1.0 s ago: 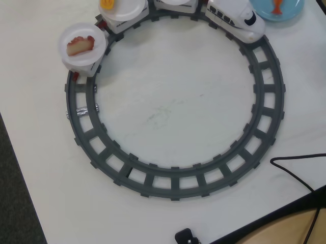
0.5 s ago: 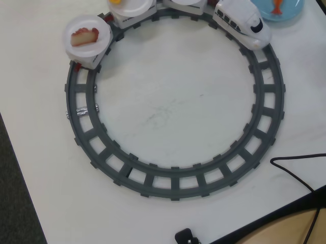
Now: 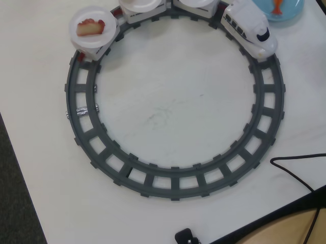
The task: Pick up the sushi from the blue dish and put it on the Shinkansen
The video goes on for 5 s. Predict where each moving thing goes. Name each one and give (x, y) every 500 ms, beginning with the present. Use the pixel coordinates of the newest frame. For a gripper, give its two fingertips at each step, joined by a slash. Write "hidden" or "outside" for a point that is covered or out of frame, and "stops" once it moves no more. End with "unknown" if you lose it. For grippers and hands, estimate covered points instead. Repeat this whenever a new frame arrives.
orange shrimp sushi: (278, 2) (278, 2) (278, 2) (278, 2) (278, 2) (278, 2) (279, 2) (283, 8) (287, 22) (284, 33) (277, 41)
white toy Shinkansen train with plate cars: (174, 19) (181, 19) (190, 20) (198, 22) (206, 25) (213, 29) (221, 33) (228, 38) (234, 43) (240, 50) (244, 56)
red and cream octopus sushi: (90, 27) (96, 20) (103, 12) (111, 6) (119, 2) (130, 1) (142, 0) (148, 0) hidden hidden hidden
white robot gripper: outside outside outside outside outside outside (273, 1)/(288, 2) (276, 6)/(291, 8) (280, 20)/(294, 22) (276, 30)/(291, 32) (269, 39)/(284, 39)

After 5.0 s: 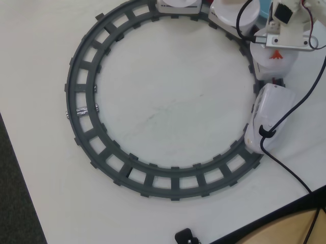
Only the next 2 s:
orange shrimp sushi: (277, 41) (280, 54) (281, 65) (283, 76) (285, 86)
white toy Shinkansen train with plate cars: (244, 56) (248, 63) (250, 70) (252, 77) (254, 84)
yellow egg sushi: hidden (238, 0) (248, 6) (257, 12) (267, 18)
white robot gripper: (269, 39)/(284, 39) (246, 35)/(285, 41) outside outside outside

